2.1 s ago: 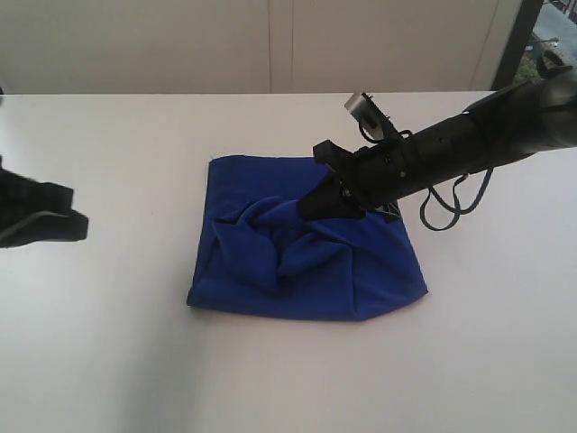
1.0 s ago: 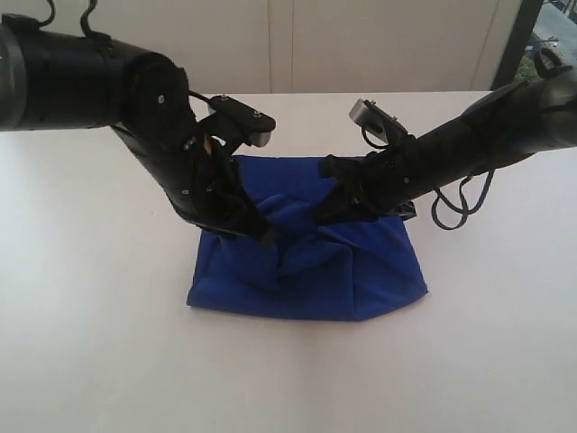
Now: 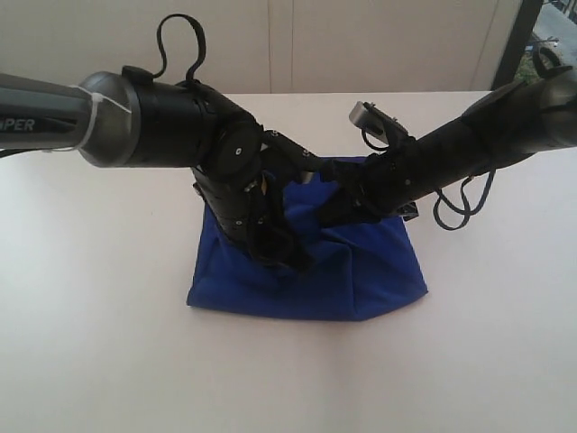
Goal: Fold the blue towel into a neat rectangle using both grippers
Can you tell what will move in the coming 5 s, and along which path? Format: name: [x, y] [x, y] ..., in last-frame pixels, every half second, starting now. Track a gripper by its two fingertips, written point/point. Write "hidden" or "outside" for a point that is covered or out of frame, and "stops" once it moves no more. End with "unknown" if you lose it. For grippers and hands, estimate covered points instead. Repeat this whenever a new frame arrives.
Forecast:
blue towel: [305, 242] [303, 239] [302, 236] [300, 214] [303, 200] [307, 209] [310, 224] [325, 244] [329, 254] [317, 231] [308, 214]
left gripper: [305, 270]/[312, 261] [275, 230]/[283, 219] [246, 189]/[253, 177] [216, 147]/[227, 133] [183, 139]/[198, 119] [161, 167]/[179, 144] [147, 201]/[163, 180] [151, 207]/[167, 187] [168, 185]/[180, 162] [198, 136]/[206, 114] [212, 108]/[218, 91]
right gripper: [322, 224]/[317, 216] [345, 198]/[341, 189] [368, 173]/[364, 161] [413, 136]/[407, 123] [459, 118]/[451, 100] [493, 122]/[483, 100] [525, 128]/[514, 102] [553, 149]/[543, 124] [534, 175]/[524, 154] [491, 147]/[482, 128] [460, 119]/[453, 101]

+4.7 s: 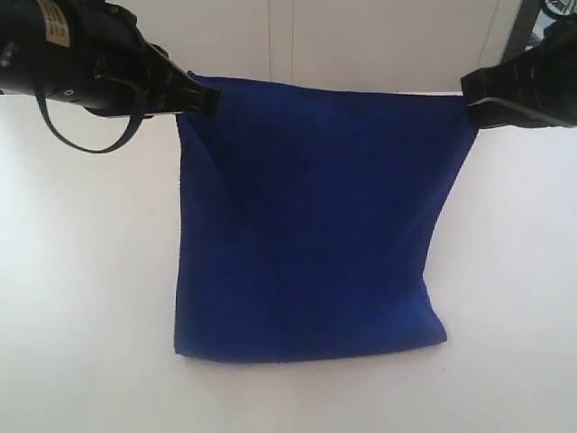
blue towel: [312, 215] [305, 213] [313, 202] [310, 201] [309, 216] [307, 221] [306, 219] [308, 222] [308, 227] [308, 232] [307, 236]
left gripper: [213, 113]/[219, 93] [212, 106]/[217, 90] [235, 92]/[238, 77] [238, 85]/[241, 72] [244, 111]/[247, 100] [241, 120]/[244, 110] [234, 123]/[237, 112] [236, 125]/[239, 112] [228, 121]/[232, 104] [220, 116]/[225, 96] [212, 112]/[217, 88]
right gripper: [475, 125]/[467, 106] [450, 115]/[444, 97] [443, 94]/[437, 79] [433, 93]/[428, 79] [422, 118]/[417, 105] [416, 132]/[410, 120] [409, 120]/[403, 108] [411, 115]/[404, 105] [414, 125]/[419, 118] [418, 135]/[435, 132] [421, 144]/[450, 145]

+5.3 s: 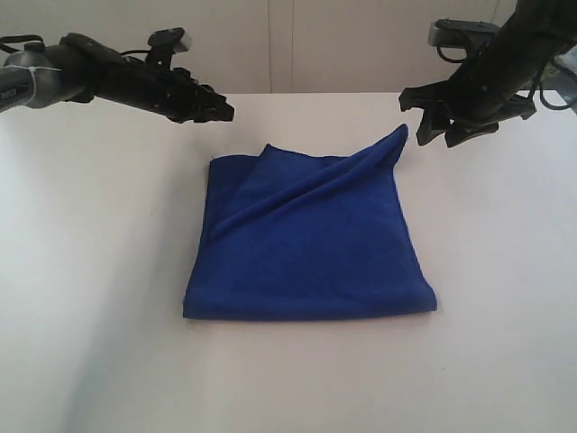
blue towel: [307, 236] [307, 236] [307, 236] [307, 236] [307, 236] [307, 236] [306, 234] [303, 230] stops
left gripper: [232, 117]/[232, 108] [250, 133]/[252, 124] [259, 141]/[261, 132] [261, 152]/[265, 143] [264, 153]/[268, 145] [265, 156]/[268, 149] [266, 154]/[268, 147] [268, 149]/[270, 142] [267, 143]/[270, 135] [267, 136]/[270, 128] [260, 126]/[263, 118]

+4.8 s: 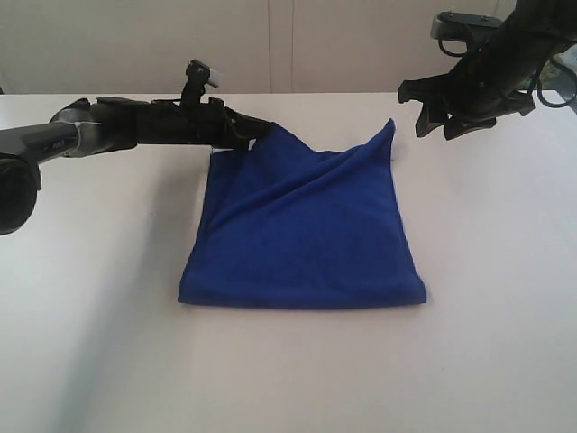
left gripper: [267, 133]/[270, 124] [249, 116]/[252, 108] [239, 112]/[242, 104] [233, 118]/[236, 110] [224, 124]/[229, 116] [222, 135]/[226, 127] [217, 145]/[223, 136] [190, 130]/[196, 119] [193, 170]/[209, 150] [204, 226]/[233, 193] [199, 270]/[231, 241]
right gripper: [418, 136]/[447, 139] [418, 136]/[447, 139] [418, 136]/[447, 139] [418, 136]/[447, 139] [418, 136]/[447, 139] [418, 136]/[447, 139] [418, 136]/[447, 139] [415, 146]/[431, 149] [407, 194]/[417, 198] [398, 250]/[405, 256] [389, 268]/[397, 274]

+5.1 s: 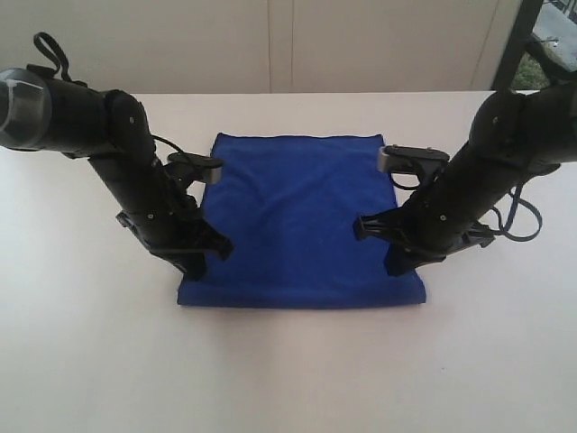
blue towel: [300, 226] [300, 226] [297, 242] [297, 247] [298, 252] [298, 256] stops
left gripper: [197, 279]/[229, 251] [197, 279]/[228, 252] [192, 307]/[227, 269] [182, 304]/[210, 274] [173, 302]/[194, 280] [167, 305]/[181, 289] [175, 329]/[187, 315] [183, 353]/[193, 340] [185, 341]/[194, 329] [181, 304]/[191, 294] [178, 267]/[188, 260]
right gripper: [388, 270]/[395, 275] [402, 290]/[410, 296] [408, 305]/[416, 310] [409, 292]/[423, 301] [410, 279]/[431, 291] [412, 275]/[437, 288] [416, 310]/[434, 312] [420, 344]/[430, 337] [425, 334]/[429, 323] [430, 294]/[430, 284] [435, 254]/[430, 244]

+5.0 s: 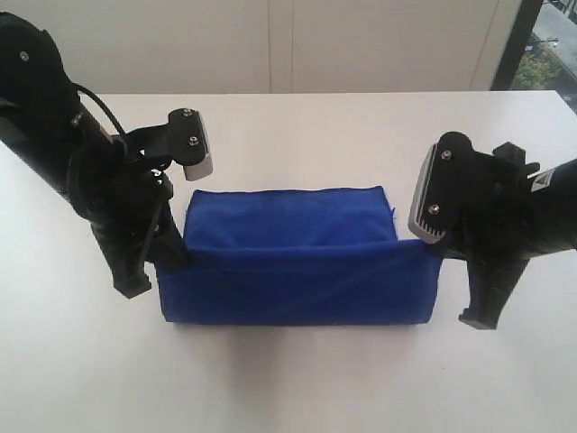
blue towel: [297, 260] [298, 259] [294, 265] [296, 277] [293, 266] [290, 253] [288, 241] [291, 234] [290, 242] [288, 247] [288, 247]
left gripper: [178, 267]/[188, 260] [160, 292]/[175, 283] [146, 321]/[161, 311] [156, 289]/[169, 279] [168, 230]/[179, 220] [178, 214]/[187, 204] [178, 201]/[185, 191] [184, 197]/[190, 187] [187, 208]/[194, 198] [188, 220]/[199, 210] [188, 217]/[196, 207]
right gripper: [435, 254]/[430, 244] [451, 266]/[444, 255] [464, 291]/[458, 278] [458, 256]/[451, 244] [433, 219]/[427, 209] [412, 195]/[407, 185] [400, 181]/[395, 172] [396, 170]/[391, 161] [390, 185]/[389, 180] [379, 191]/[389, 197] [361, 202]/[354, 189]

